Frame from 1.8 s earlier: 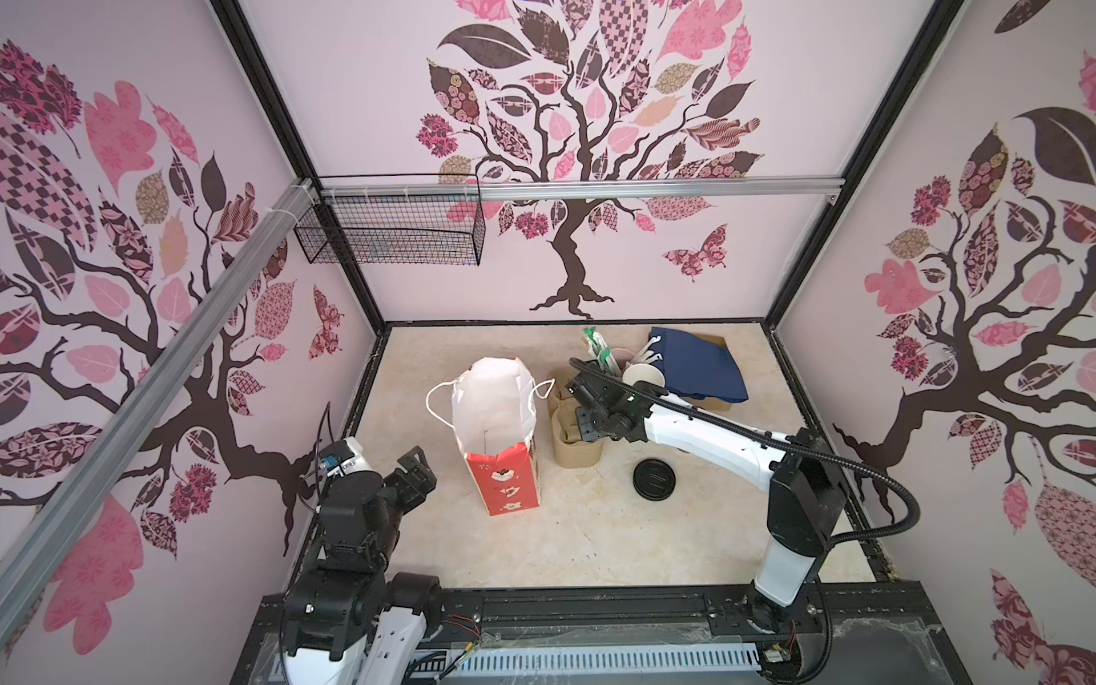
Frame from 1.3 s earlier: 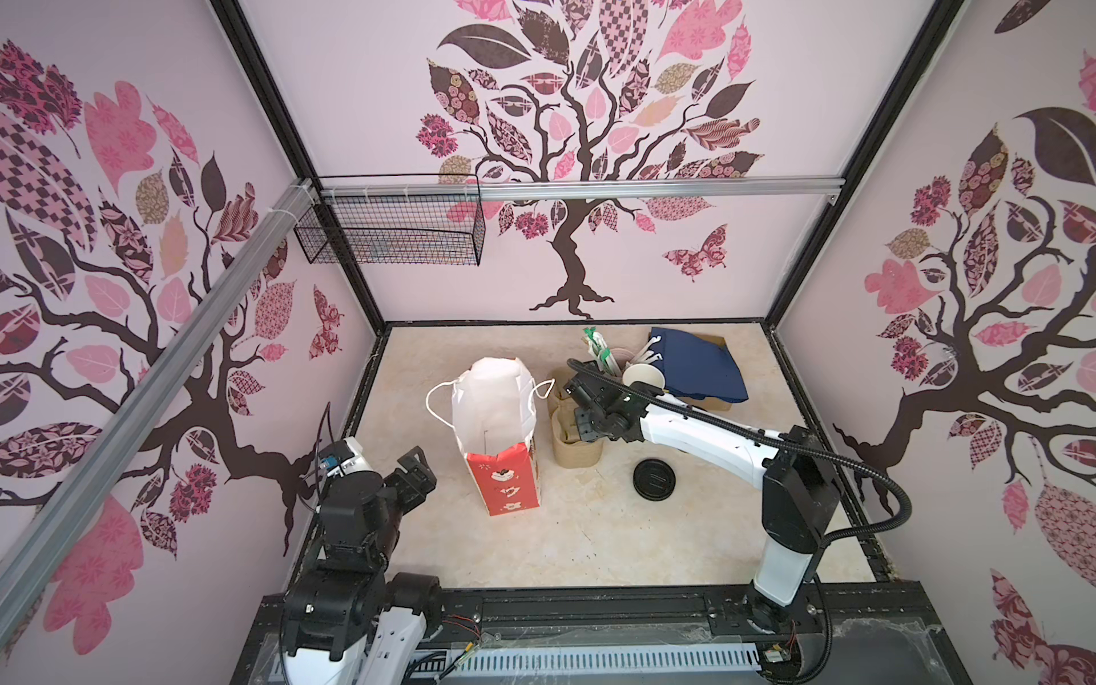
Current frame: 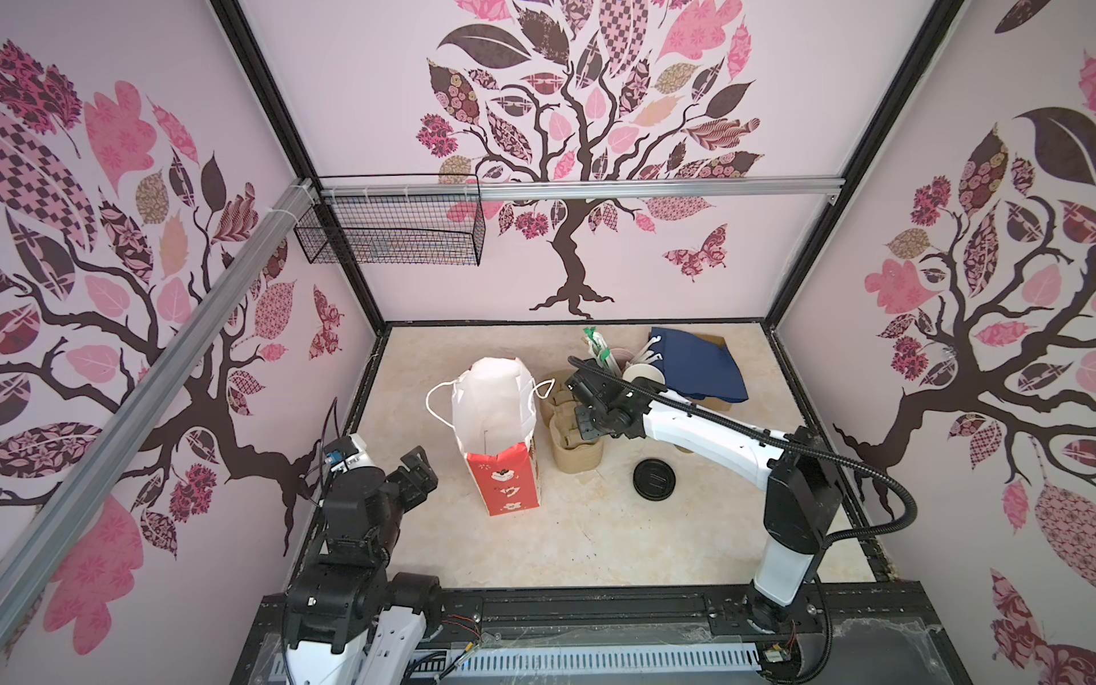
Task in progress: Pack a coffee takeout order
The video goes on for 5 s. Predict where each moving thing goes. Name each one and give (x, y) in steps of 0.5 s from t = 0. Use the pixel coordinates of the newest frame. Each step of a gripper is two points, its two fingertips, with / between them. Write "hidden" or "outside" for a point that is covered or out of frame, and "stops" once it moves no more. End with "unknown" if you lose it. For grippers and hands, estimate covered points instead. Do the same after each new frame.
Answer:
robot's left gripper: (382, 474)/(423, 449) (374, 452)/(420, 434) (427, 391)/(472, 402) (573, 413)/(593, 458) (600, 461)/(608, 498) (584, 462)/(592, 488) (590, 457)/(597, 475) (594, 463)/(599, 475) (596, 466)/(597, 469) (596, 459)/(597, 461) (595, 450)/(595, 451)
robot's right gripper: (588, 416)/(595, 414) (602, 436)/(609, 433) (595, 426)/(618, 418) (666, 448)/(691, 449) (668, 483)/(689, 490) (670, 467)/(690, 474) (671, 468)/(691, 474) (672, 468)/(692, 474) (672, 467)/(693, 474) (672, 467)/(693, 474) (657, 458)/(674, 467)

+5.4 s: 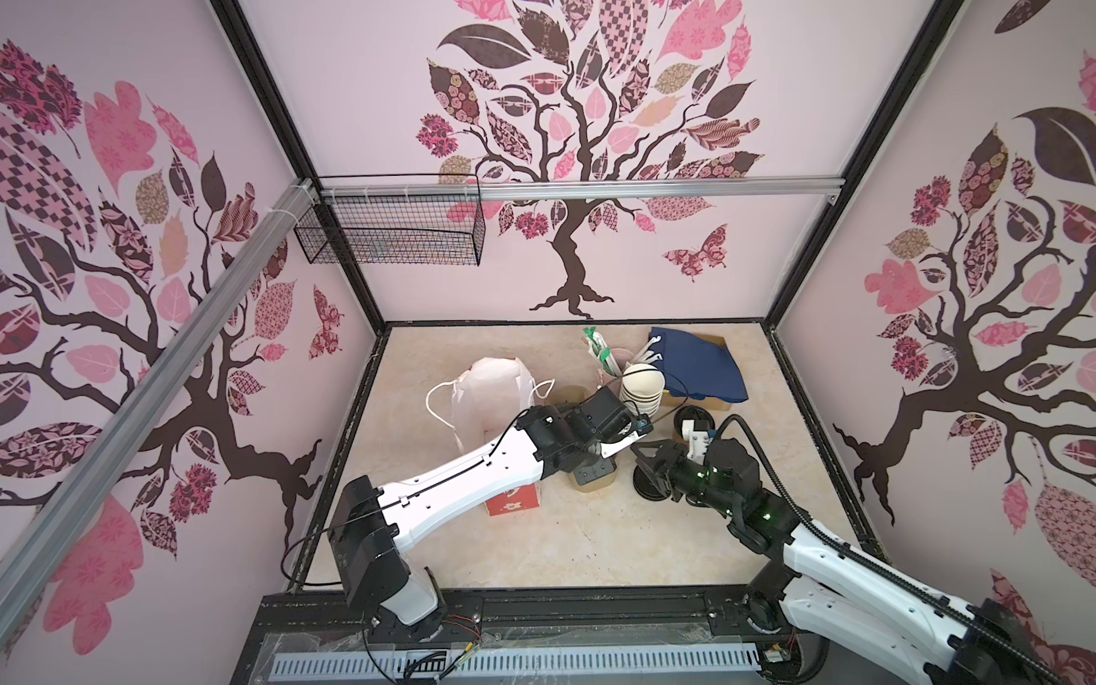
robot's left gripper: (596, 449)/(597, 450) (597, 449)/(597, 451) (597, 449)/(597, 451) (595, 442)/(600, 452) (561, 386)/(590, 410) (526, 413)/(560, 417) (528, 427)/(558, 424) (514, 422)/(544, 417) (511, 422)/(542, 418) (502, 419)/(534, 415) (440, 417)/(478, 410)
robot's right gripper: (633, 444)/(637, 455) (620, 440)/(621, 448) (616, 433)/(616, 439) (614, 436)/(614, 436) (613, 433)/(613, 433) (610, 423)/(610, 423) (611, 422)/(611, 422) (620, 441)/(620, 441) (624, 445)/(623, 449) (626, 438)/(635, 447) (607, 413)/(630, 406)

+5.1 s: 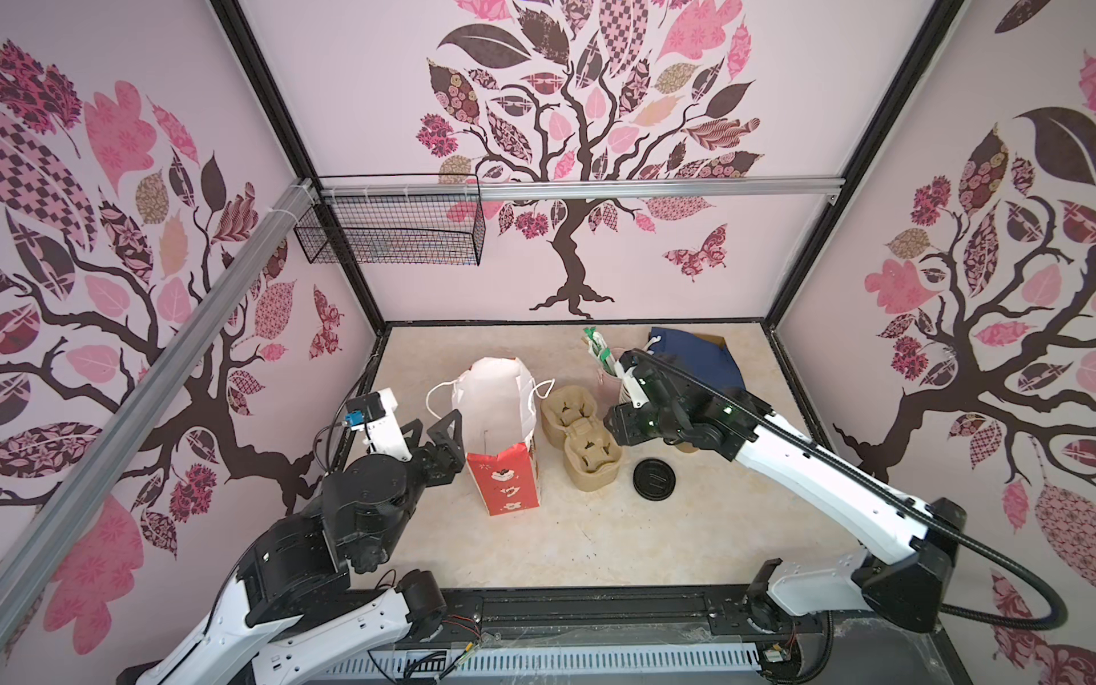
brown pulp cup carrier: (582, 428) (582, 428) (582, 428) (581, 428) (598, 423) (612, 411) (616, 406) (618, 406) (619, 405) (617, 403) (611, 396)
robot's left gripper: (426, 421)/(464, 414) (413, 439)/(450, 430) (413, 439)/(451, 430) (412, 438)/(450, 429) (418, 428)/(460, 420) (396, 386)/(451, 373) (419, 388)/(471, 378) (431, 414)/(465, 408) (446, 412)/(460, 410) (457, 409)/(459, 409) (459, 405)/(460, 404)
robot's right gripper: (604, 419)/(627, 411) (596, 433)/(612, 425) (601, 432)/(607, 429) (599, 432)/(602, 430) (621, 427)/(623, 427) (634, 417)/(635, 417) (639, 414)/(641, 414) (639, 413)/(640, 412) (640, 413)/(642, 413) (640, 414)/(641, 414) (633, 408)/(634, 408)

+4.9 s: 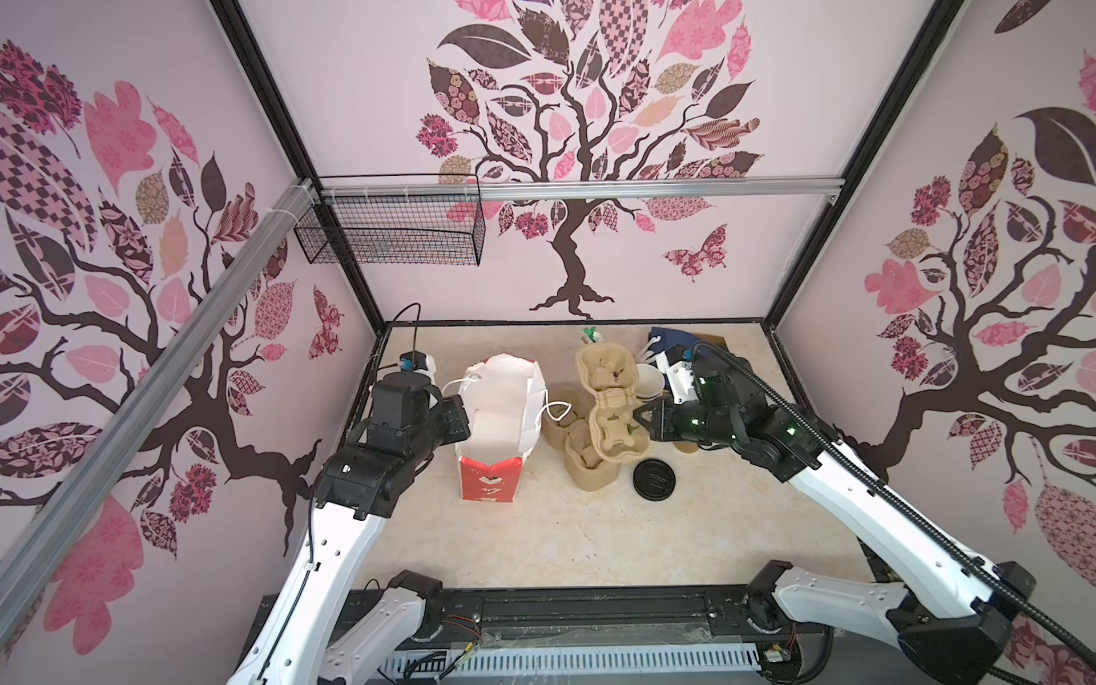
brown pulp cup carrier: (613, 402) (593, 376) (546, 368) (513, 363) (498, 374) (496, 393) (491, 403) (491, 407) (491, 411) stops
robot's right gripper: (634, 411)/(635, 411) (619, 380)/(620, 380) (561, 383)/(562, 383) (532, 375)/(533, 375) (519, 386)/(520, 386) (516, 403)/(517, 403) (509, 417)/(511, 417) (508, 421)/(510, 421) (504, 429)/(506, 429) (508, 434)/(511, 434) (508, 438)/(510, 439)

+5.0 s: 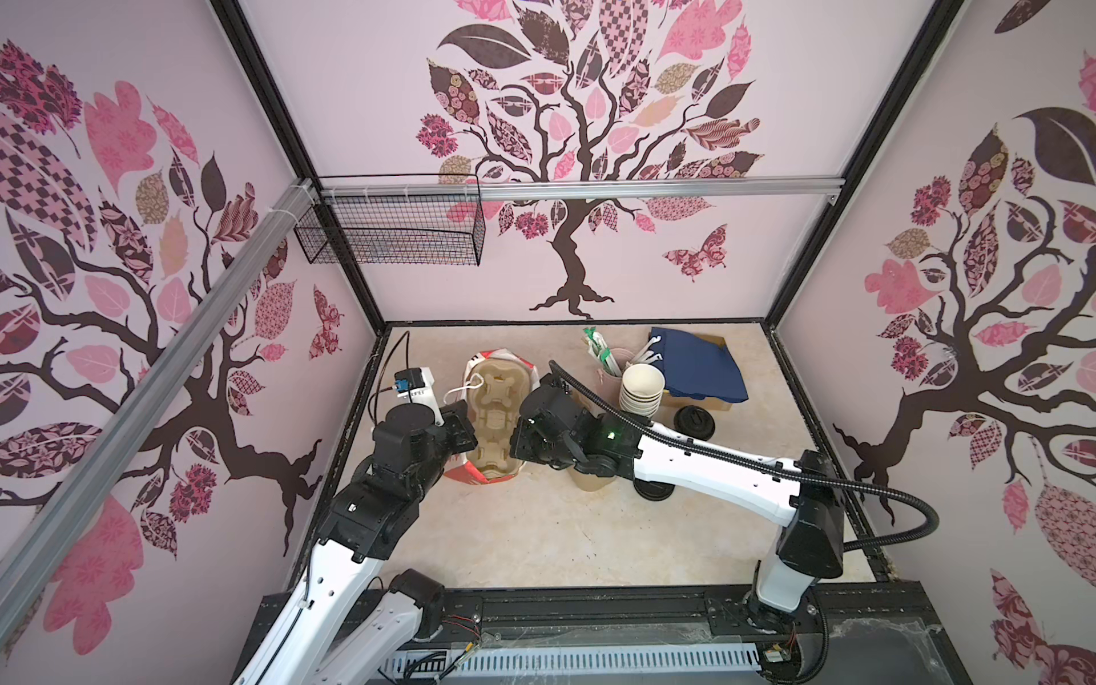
red and white paper bag: (491, 418) (488, 419) (478, 423) (484, 428) (490, 432) (490, 434) (492, 436) (496, 439) (494, 439) (497, 438) (498, 449)
brown pulp cup carrier: (497, 416) (496, 421) (493, 425) (496, 428) (497, 433) (493, 445) (491, 449) (494, 450) (492, 450) (496, 447) (515, 458)
robot's left gripper: (464, 404)/(466, 403) (470, 404)/(472, 404) (472, 416)/(473, 416) (473, 419)/(474, 418) (480, 425)/(481, 425) (473, 425)/(473, 424) (480, 427)/(481, 427) (484, 429)/(485, 428) (481, 430)/(482, 430) (471, 432)/(472, 432) (454, 438)/(455, 437)
robot's right gripper: (508, 438)/(510, 439) (502, 435)/(505, 435) (493, 428)/(496, 428) (499, 435)/(502, 435) (493, 437)/(502, 438) (496, 429)/(512, 429) (526, 404)/(562, 400) (525, 427)/(555, 425) (528, 427)/(529, 427) (522, 429)/(522, 429) (498, 425)/(499, 425)

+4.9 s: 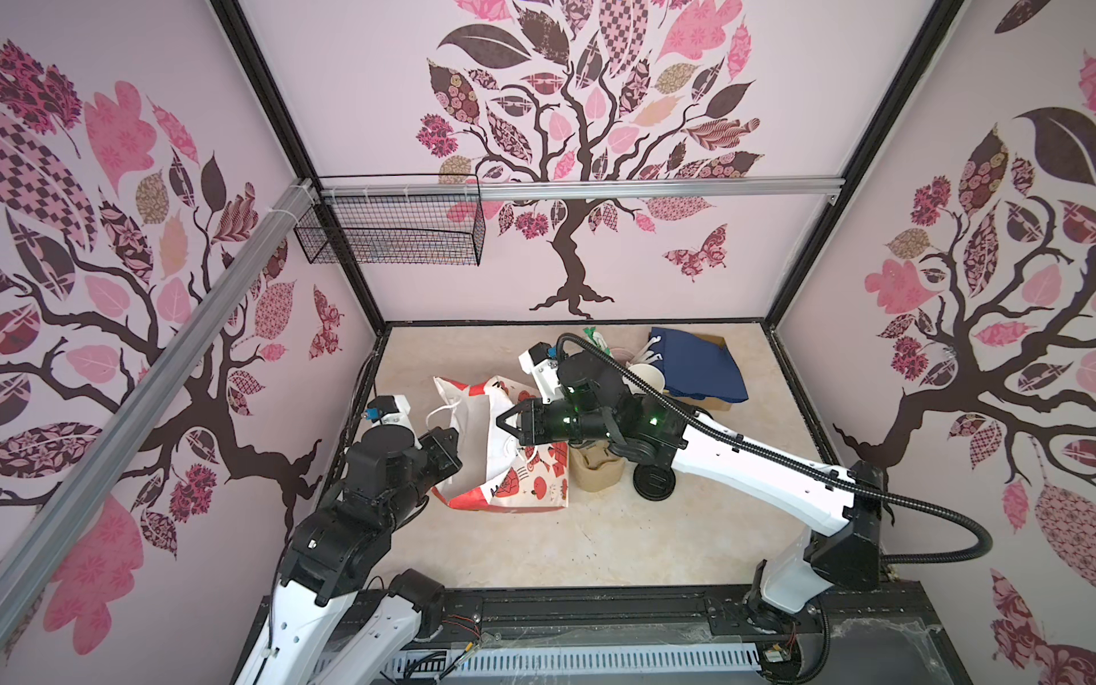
red and white paper bag: (500, 445) (490, 462) (491, 453) (491, 444) (496, 446) (501, 451) (509, 463) stops
brown pulp cup carrier: (521, 454) (491, 474) (488, 457) (484, 440) (491, 449) (501, 464) (509, 477) (516, 481) stops
robot's left gripper: (456, 434)/(457, 433) (456, 451)/(457, 451) (461, 450)/(462, 449) (457, 438)/(459, 438) (456, 442)/(458, 442) (462, 440)/(463, 439) (476, 451)/(477, 450) (472, 457)/(478, 454) (443, 464)/(481, 443) (440, 447)/(486, 435) (457, 439)/(494, 438)
robot's right gripper: (496, 421)/(496, 421) (516, 430)/(516, 430) (519, 431)/(520, 431) (515, 429)/(515, 428) (519, 427)/(519, 427) (524, 437)/(525, 437) (535, 442)/(536, 441) (534, 440)/(538, 439) (521, 429)/(556, 422) (549, 403)/(591, 394) (601, 429)/(642, 424)

